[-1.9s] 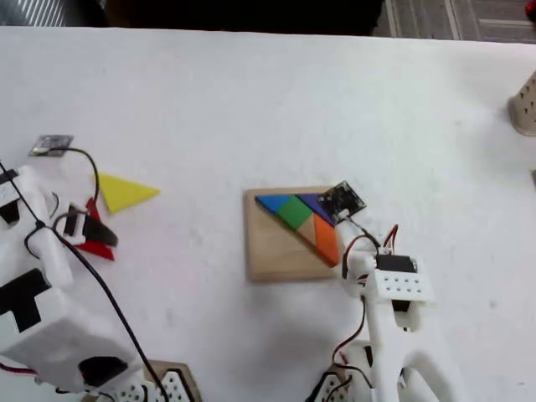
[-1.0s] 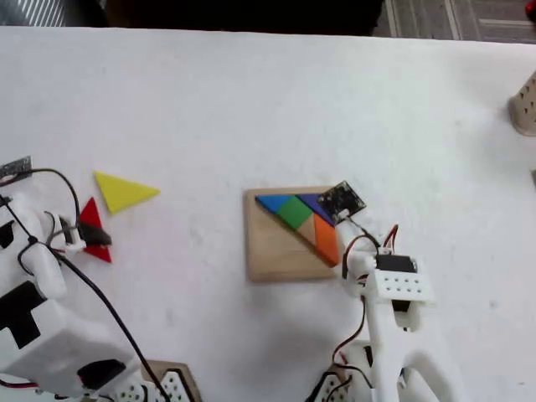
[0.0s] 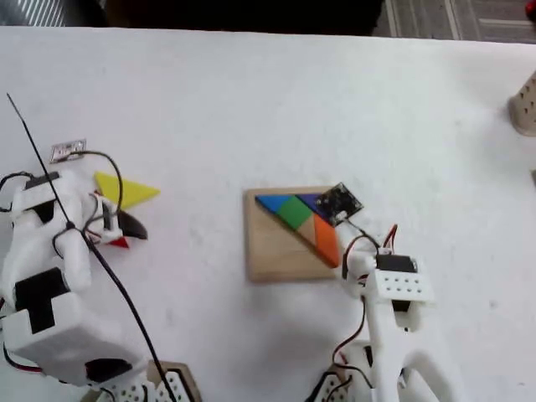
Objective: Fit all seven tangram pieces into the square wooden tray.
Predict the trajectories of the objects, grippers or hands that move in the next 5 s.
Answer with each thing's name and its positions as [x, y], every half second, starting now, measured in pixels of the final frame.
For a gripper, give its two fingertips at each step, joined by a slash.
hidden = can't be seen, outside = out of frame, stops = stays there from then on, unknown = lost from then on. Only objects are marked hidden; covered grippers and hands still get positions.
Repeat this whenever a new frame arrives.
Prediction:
red triangle piece: [101, 225] [101, 225] [94, 225] [86, 225] stops
left gripper: [147, 237]/[90, 232] [124, 224]/[80, 224] [125, 231]/[77, 227] [126, 238]/[74, 229] [124, 232]/[71, 227] [108, 216]/[66, 223] [99, 210]/[64, 223] [101, 210]/[65, 223] [100, 208]/[65, 224] [105, 210]/[67, 223] [99, 209]/[66, 222]

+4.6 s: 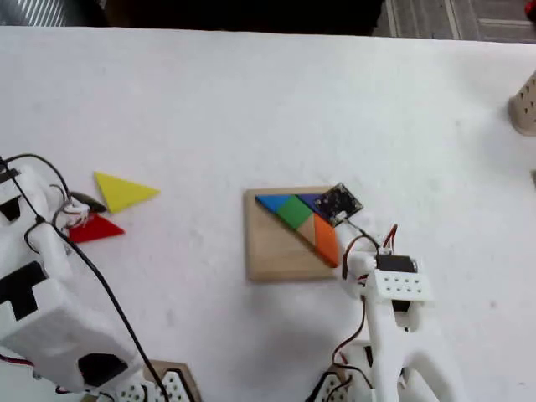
left gripper: [106, 210]/[67, 223] [97, 209]/[66, 222] [87, 208]/[66, 221] [87, 211]/[65, 222] [100, 220]/[65, 224] [99, 215]/[62, 222] [100, 204]/[61, 219] [107, 204]/[63, 223] [105, 204]/[63, 224] [103, 205]/[62, 224] [99, 209]/[61, 223]

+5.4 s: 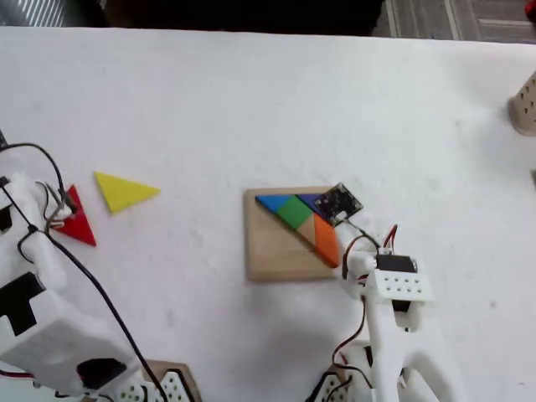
red triangle piece: [74, 219] [74, 219] [95, 212] [109, 207] [110, 206] [111, 205] [113, 202] [114, 199] [126, 198] [181, 210] [235, 222]
left gripper: [75, 210]/[57, 219] [75, 211]/[57, 218] [98, 202]/[80, 210] [114, 197]/[95, 205] [117, 198]/[99, 206] [121, 198]/[102, 205] [125, 194]/[106, 201] [130, 189]/[111, 196] [144, 190]/[124, 195] [195, 208]/[177, 209] [247, 226]/[230, 222]
right gripper: [348, 250]/[362, 246] [348, 250]/[362, 246] [348, 250]/[362, 246] [348, 250]/[362, 246] [348, 250]/[362, 246] [350, 250]/[363, 247] [358, 253]/[371, 250] [366, 256]/[379, 252] [372, 258]/[386, 255] stops

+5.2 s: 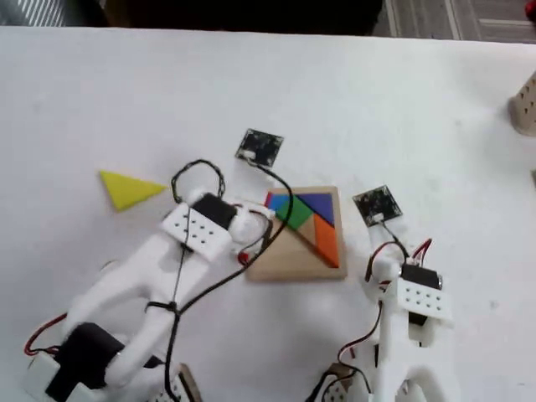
red triangle piece: [257, 227] [260, 224] [269, 234] stops
left gripper: [267, 233]/[251, 228] [272, 229]/[254, 226] [290, 247]/[259, 236] [280, 238]/[254, 231] [285, 256]/[266, 240] [290, 250]/[273, 238] [248, 226]/[224, 218] [136, 183]/[109, 189] [136, 167]/[102, 186] [142, 179]/[104, 193] [143, 178]/[106, 193]

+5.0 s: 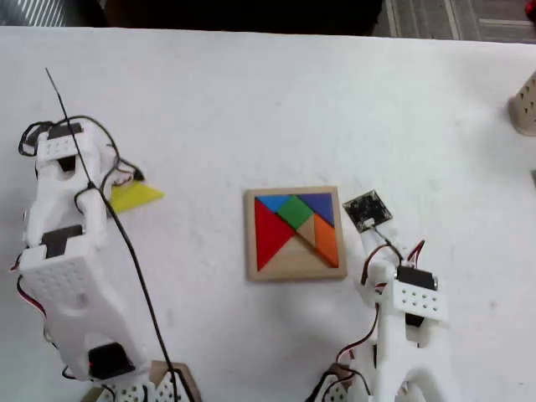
yellow triangle piece: [126, 193] [130, 203] [145, 221] [160, 239] [173, 254] [173, 254] [173, 254] [172, 250] [175, 245] [180, 241] [186, 236]
left gripper: [143, 178]/[106, 193] [126, 184]/[104, 193] [131, 190]/[107, 196] [135, 195]/[110, 200] [114, 207]/[89, 214] outside outside outside outside outside outside
right gripper: [369, 261]/[383, 258] [369, 261]/[383, 258] [369, 261]/[383, 258] [369, 261]/[383, 258] [361, 260]/[374, 257] [275, 286]/[281, 269] [208, 290]/[217, 253] [174, 276]/[184, 236] [168, 263]/[181, 228] [178, 253]/[195, 225] [188, 243]/[209, 222]

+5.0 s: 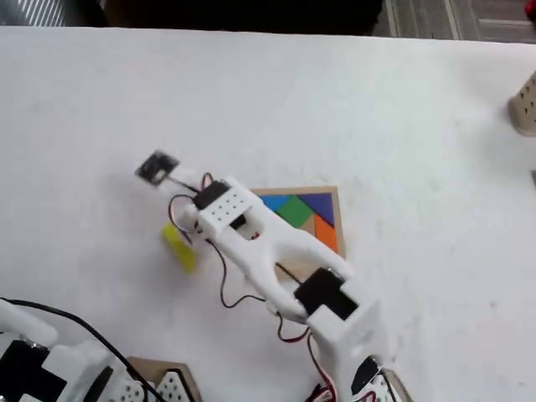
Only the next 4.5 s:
yellow triangle piece: [186, 236] [185, 236] [186, 234] [187, 234] [188, 234] [188, 235] [190, 236] [193, 238] [195, 239] [209, 248]
left gripper: outside outside outside outside outside [12, 245]/[2, 261] [21, 242]/[8, 258] [37, 238]/[18, 252] [54, 238]/[32, 250] [78, 237]/[55, 247]
right gripper: [188, 243]/[209, 222] [166, 246]/[201, 228] [201, 224]/[245, 213] [175, 240]/[219, 225] [175, 243]/[213, 226] [181, 244]/[212, 227] [183, 246]/[212, 229] [188, 246]/[215, 228] [181, 252]/[211, 233] [198, 253]/[220, 235]

